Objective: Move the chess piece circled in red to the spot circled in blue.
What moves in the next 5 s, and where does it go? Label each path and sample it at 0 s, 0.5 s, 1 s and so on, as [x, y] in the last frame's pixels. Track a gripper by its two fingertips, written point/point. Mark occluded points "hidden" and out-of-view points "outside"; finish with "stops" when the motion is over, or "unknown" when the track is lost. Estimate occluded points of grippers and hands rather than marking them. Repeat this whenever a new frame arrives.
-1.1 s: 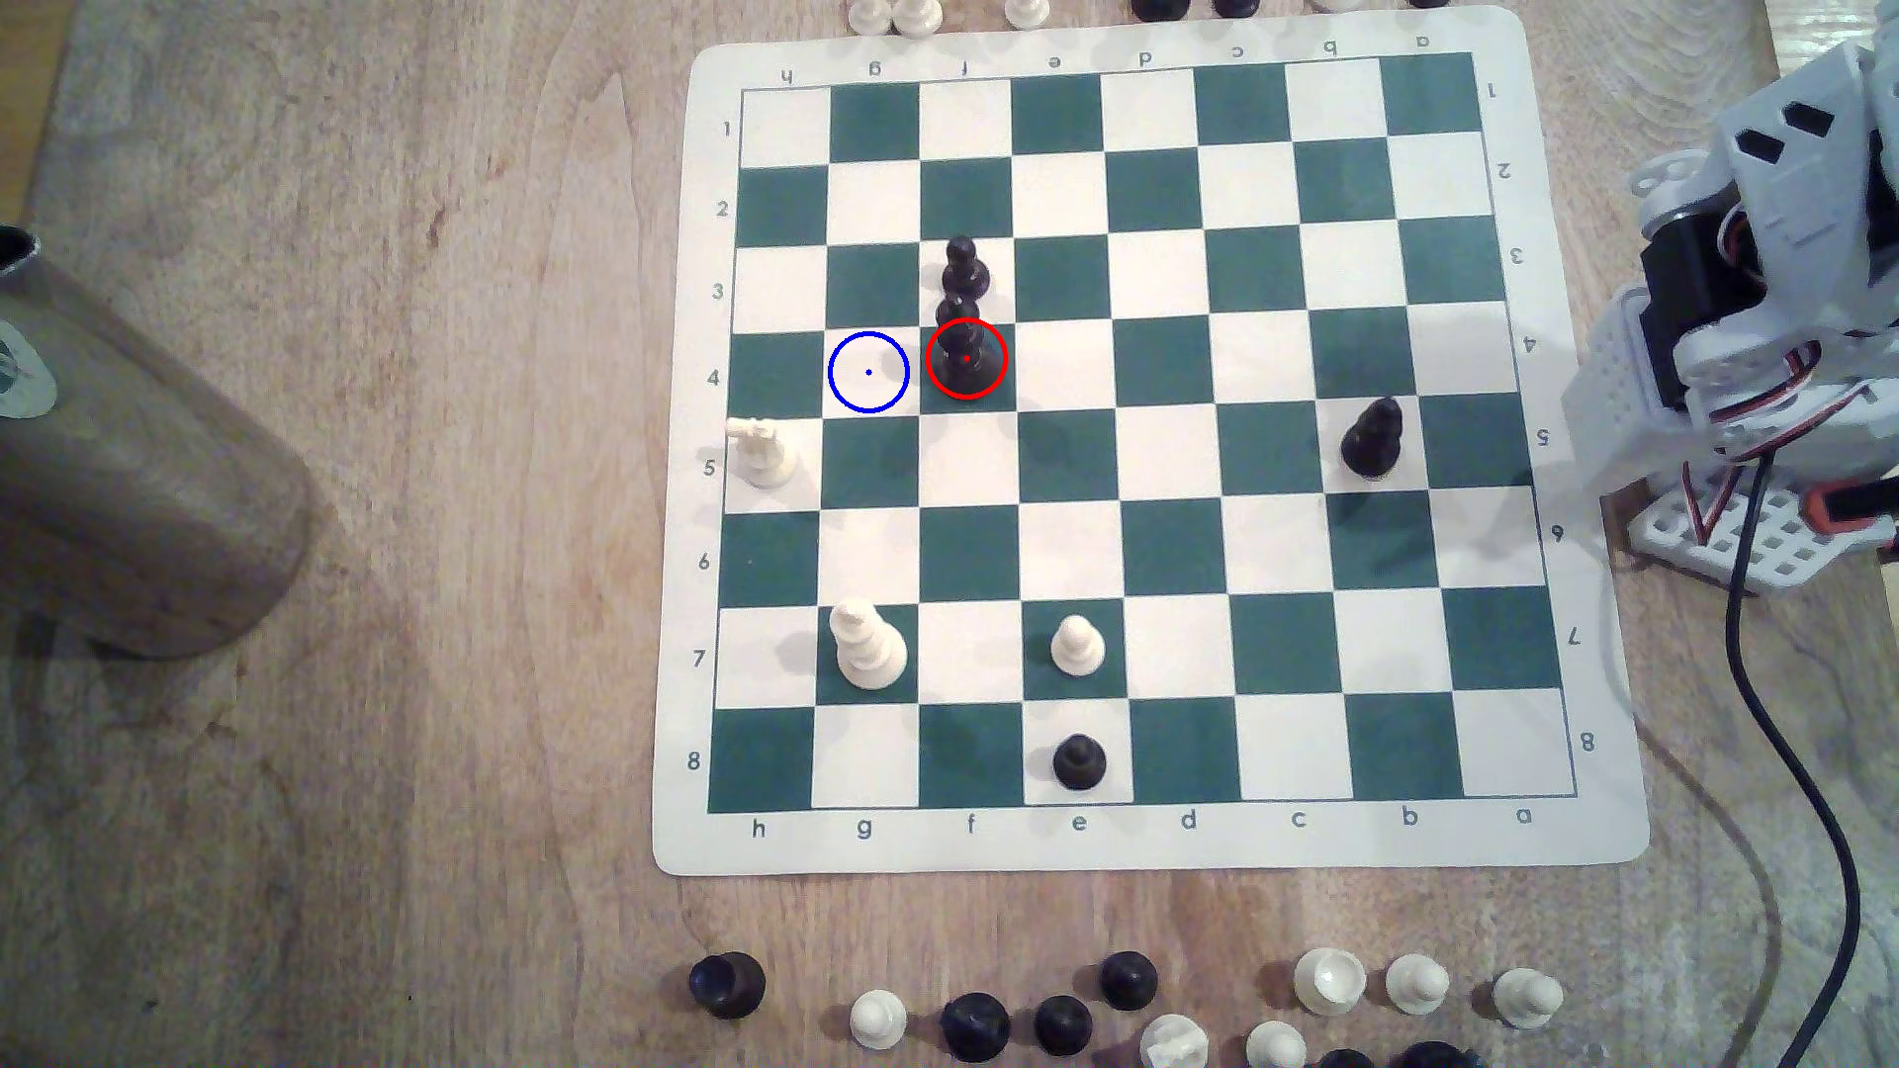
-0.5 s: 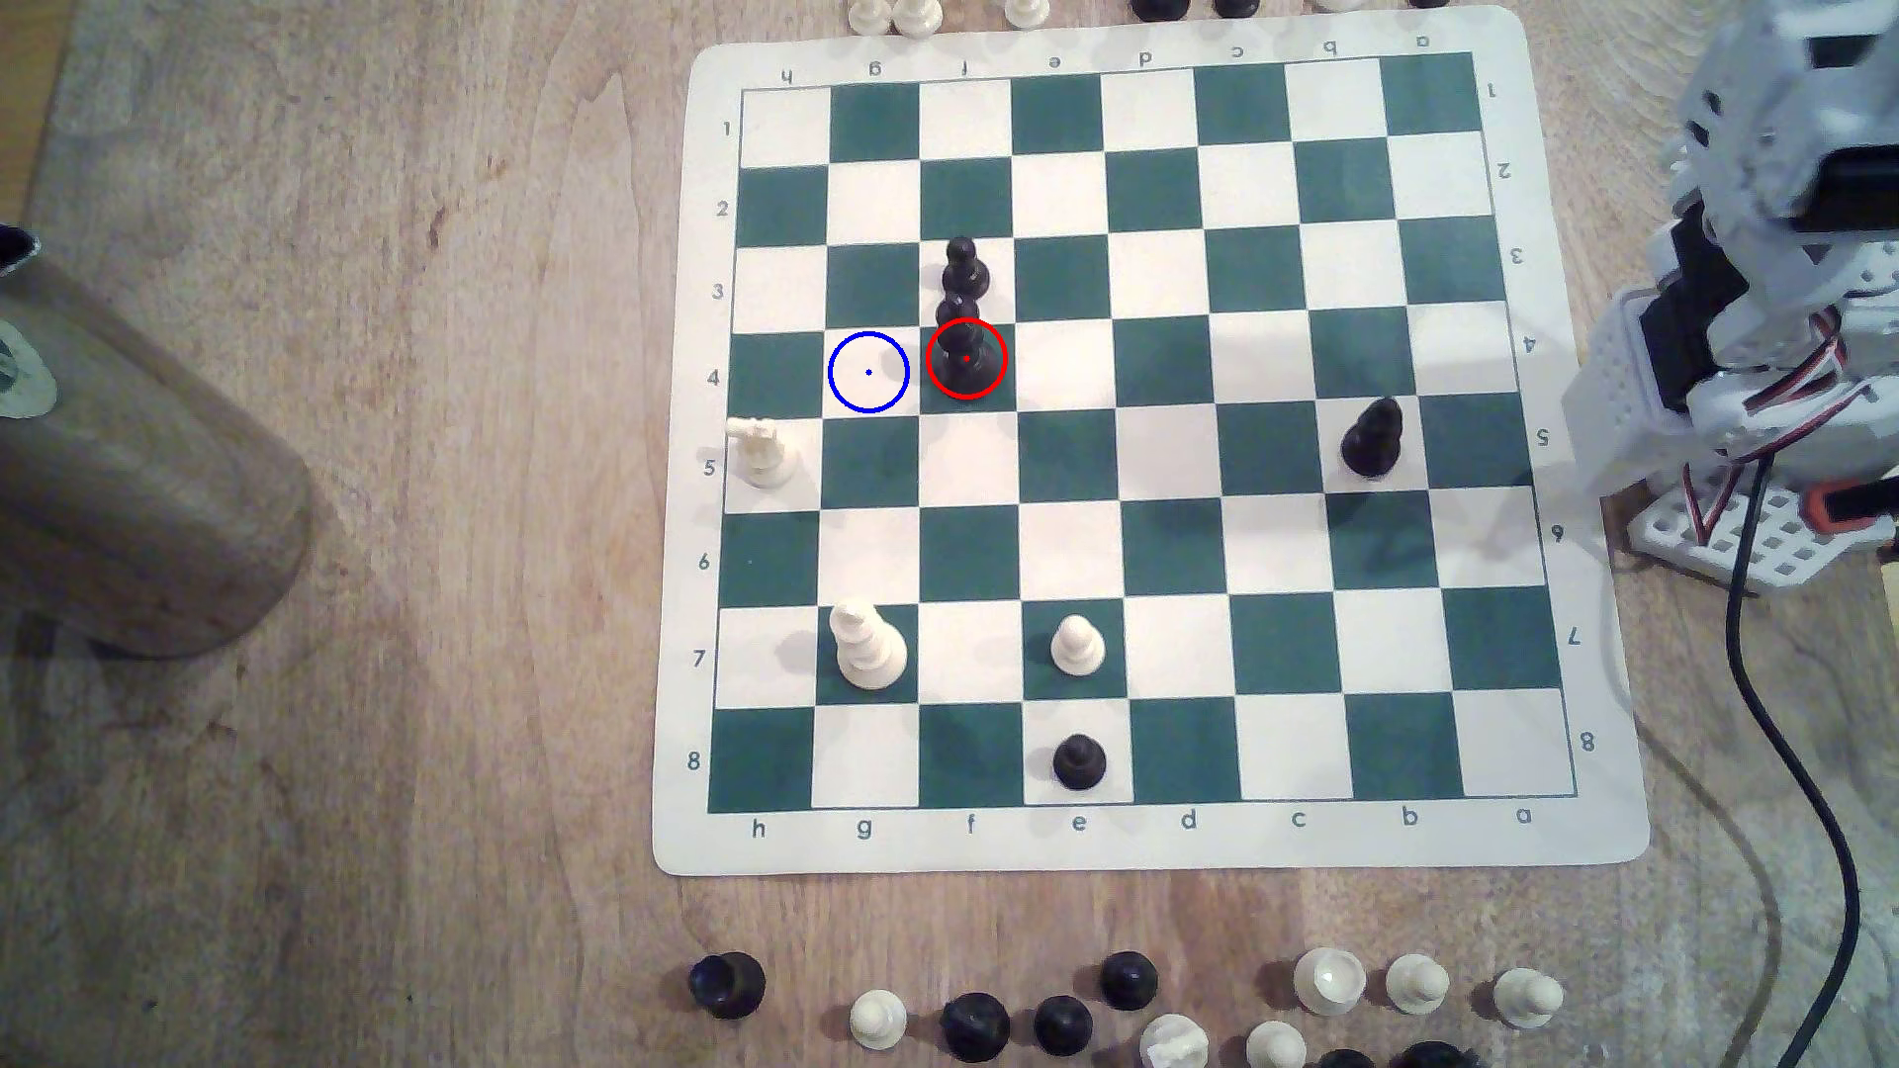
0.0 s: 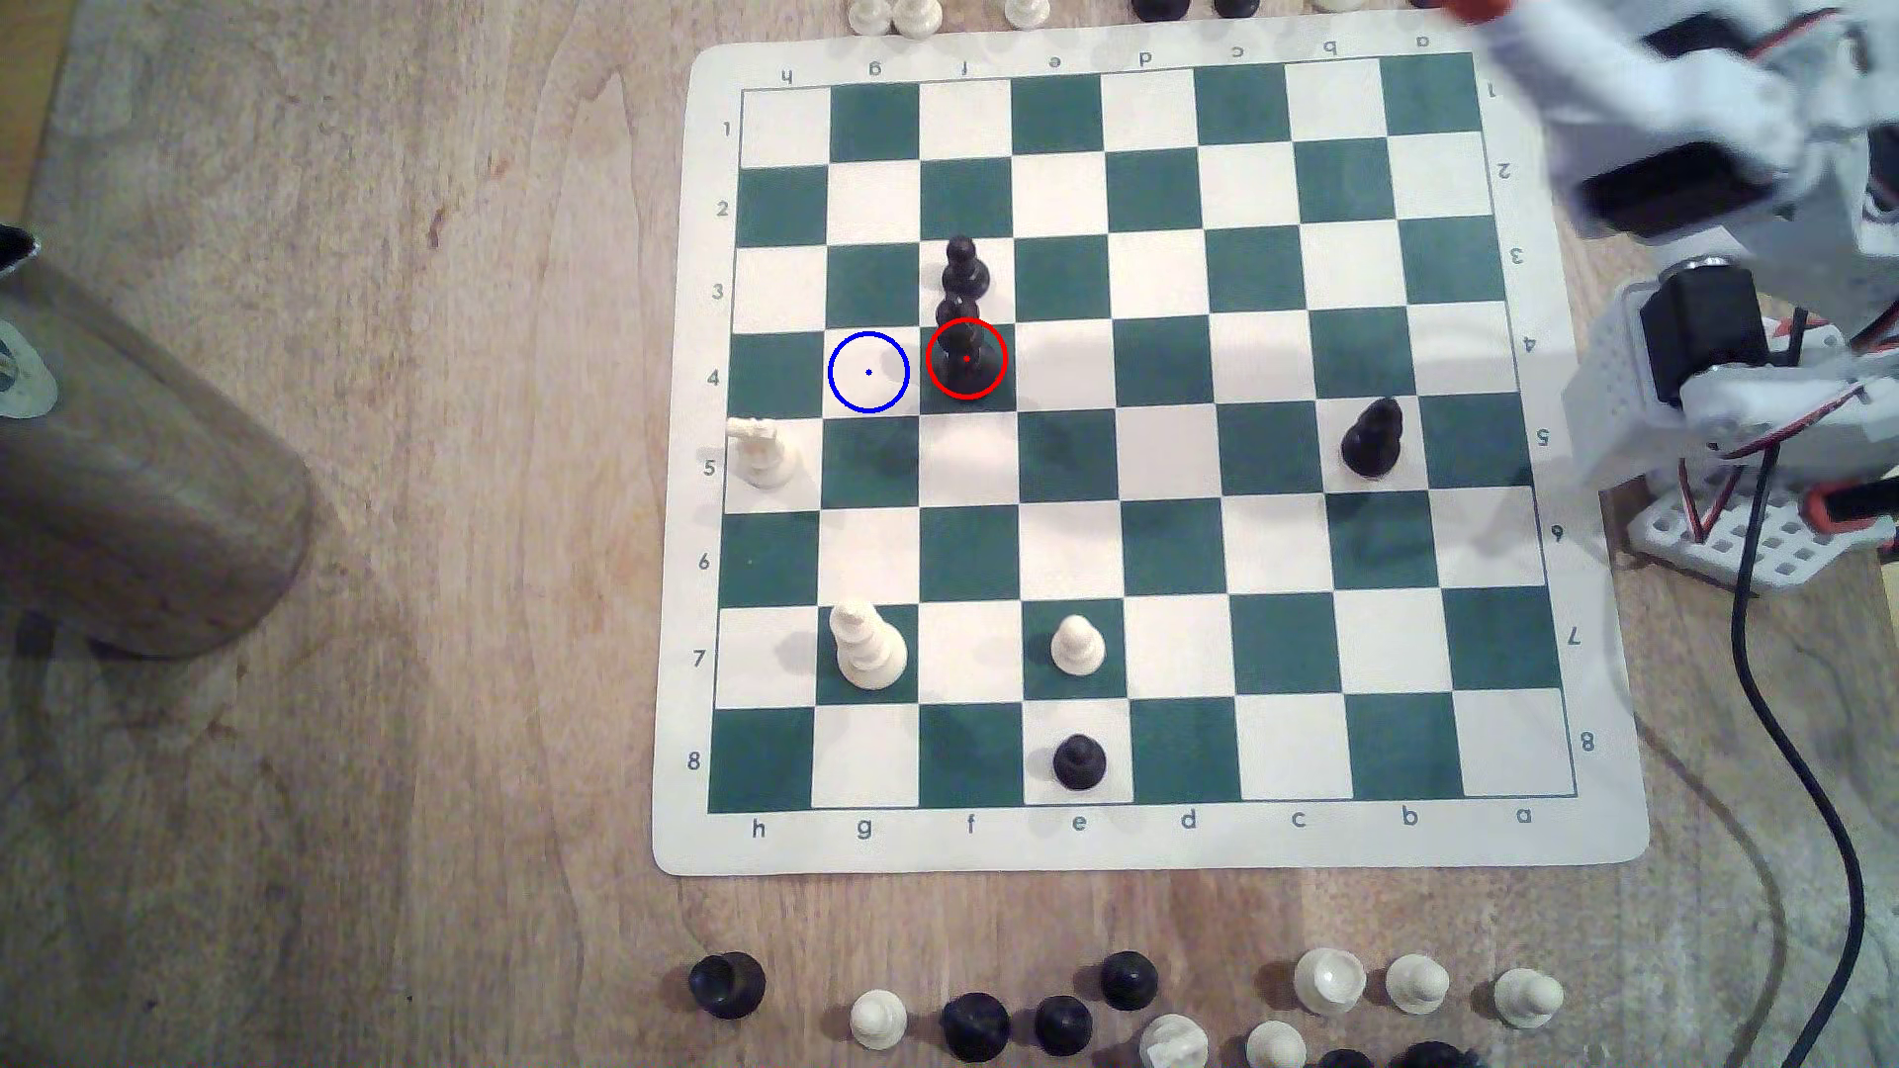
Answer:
black chess piece: [961, 344] [961, 344] [961, 344] [961, 344] [961, 344] [961, 344] [961, 344] [961, 344] [961, 343] [958, 338] [912, 333]
gripper: outside [1225, 91]/[1225, 96] [1186, 172]/[1186, 208] [1100, 194]/[1094, 270] [1020, 230]/[1010, 302] [1005, 291]/[997, 362] [967, 297]/[960, 348] [932, 291]/[923, 337] [936, 308]/[931, 334] [932, 294]/[929, 313] [913, 279]/[911, 300]

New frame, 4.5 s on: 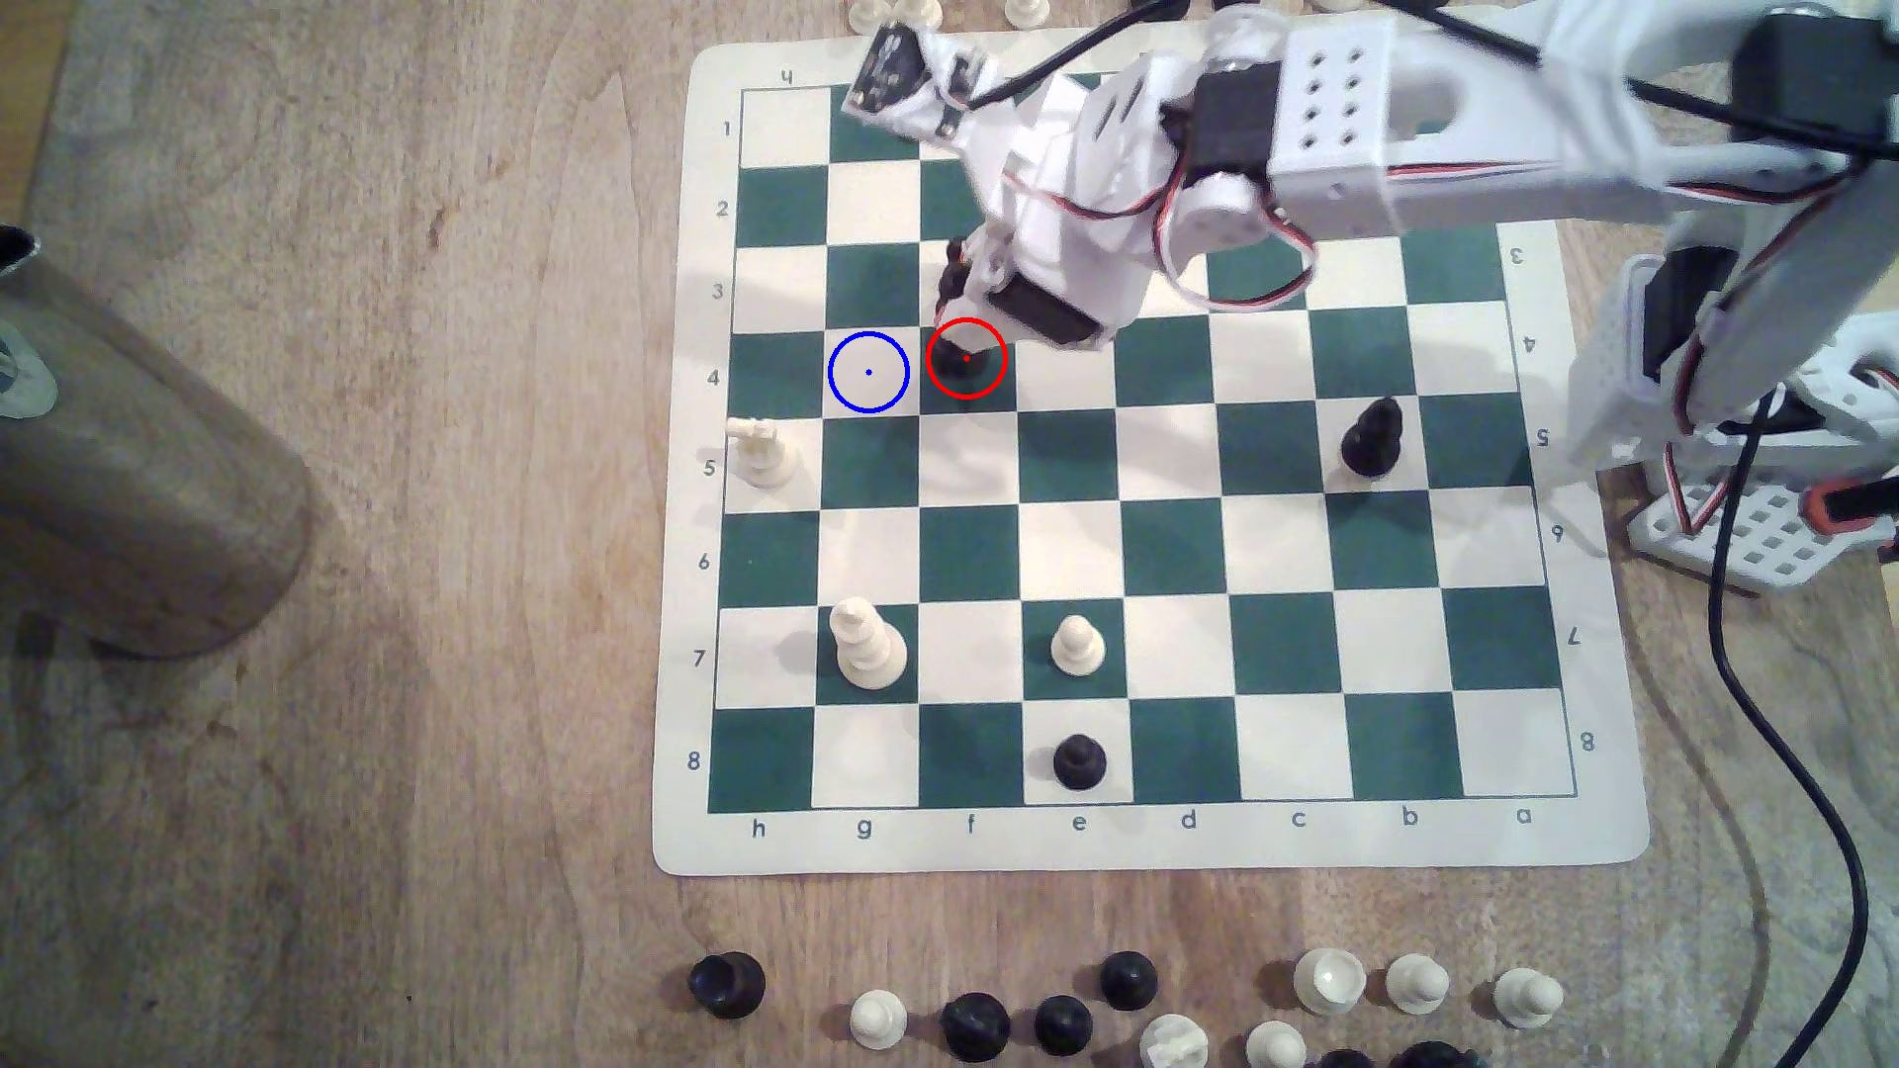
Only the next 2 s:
black chess piece: [958, 338] [912, 333] [872, 333] stops
gripper: [932, 294]/[929, 313] [913, 279]/[911, 300] [850, 305]/[848, 325] [833, 319]/[830, 338] [840, 302]/[836, 320]

